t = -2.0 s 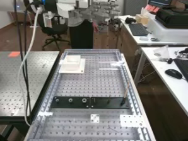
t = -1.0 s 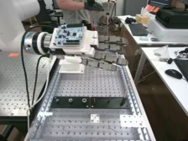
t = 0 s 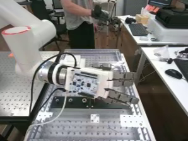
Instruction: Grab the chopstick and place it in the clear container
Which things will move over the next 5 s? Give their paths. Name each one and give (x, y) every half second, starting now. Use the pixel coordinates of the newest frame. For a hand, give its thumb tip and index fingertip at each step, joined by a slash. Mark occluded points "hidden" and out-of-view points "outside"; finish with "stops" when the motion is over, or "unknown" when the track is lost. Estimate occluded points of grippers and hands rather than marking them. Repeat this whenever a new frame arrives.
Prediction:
wooden chopstick: (127, 91) (127, 91) (127, 91) (127, 91) (127, 91) (127, 91) (127, 91) (127, 91) (127, 91) (127, 91) (130, 87)
five-fingered robot hand: (114, 67)/(137, 75) (119, 75)/(139, 80) (120, 80)/(136, 85) (122, 80)/(136, 85) (124, 81)/(134, 85) (125, 82)/(132, 84) (126, 84)/(131, 85) (126, 85)/(130, 86) (126, 85)/(129, 86) (126, 86)/(129, 85) (129, 83)/(133, 82)
human hand in black glove on the right: (108, 14)/(110, 20) (110, 16)/(112, 22) (111, 18)/(113, 23) (112, 19)/(114, 24) (113, 20)/(115, 25) (114, 21)/(115, 26) (114, 22)/(115, 26) (115, 23)/(115, 27) (115, 23)/(116, 26) (116, 23)/(117, 25) (118, 20)/(119, 23)

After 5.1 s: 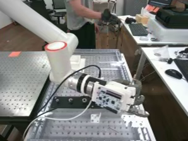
wooden chopstick: (131, 86) (137, 74) (130, 66) hidden hidden hidden hidden hidden hidden (106, 56) (105, 58)
five-fingered robot hand: (130, 83)/(134, 82) (134, 72)/(139, 71) (128, 61)/(132, 60) (111, 45)/(116, 45) (108, 44)/(112, 43) (104, 43)/(108, 42) (103, 46)/(107, 45) (105, 49)/(109, 49) (106, 52)/(110, 52) (106, 55)/(111, 54) (106, 56)/(110, 56)
human hand in black glove on the right: (118, 20)/(119, 23) (117, 11)/(118, 13) (112, 6)/(112, 9) (106, 4)/(105, 7) (105, 4)/(105, 8) (105, 5)/(105, 8) (106, 6)/(105, 9) (106, 6)/(105, 10) stops

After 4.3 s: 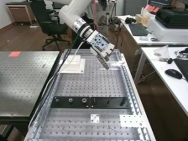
wooden chopstick: (106, 56) (105, 57) (105, 58) (105, 59) (106, 61) (107, 62) stops
five-fingered robot hand: (107, 54)/(111, 54) (106, 56)/(110, 55) (106, 57)/(110, 57) (106, 58)/(110, 58) (108, 59)/(112, 59) (109, 59)/(115, 59) (108, 54)/(118, 55) (107, 42)/(121, 42) (106, 25)/(123, 23) (107, 18)/(124, 15) (106, 20)/(123, 17)
human hand in black glove on the right: (106, 7)/(104, 10) (106, 7)/(104, 10) (106, 7)/(104, 11) (106, 8)/(104, 12) (107, 9)/(106, 13) (108, 9)/(107, 13) (105, 4)/(106, 7) (104, 1)/(105, 3) outside outside outside

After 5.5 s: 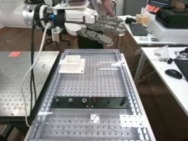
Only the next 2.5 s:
five-fingered robot hand: (106, 24)/(123, 20) (117, 24)/(135, 20) (125, 31)/(144, 27) (127, 31)/(147, 28) (128, 31)/(148, 28) (128, 30)/(147, 26)
bare human hand on the left: (112, 18)/(115, 18) (126, 19)/(129, 20) (127, 23)/(131, 24) stops

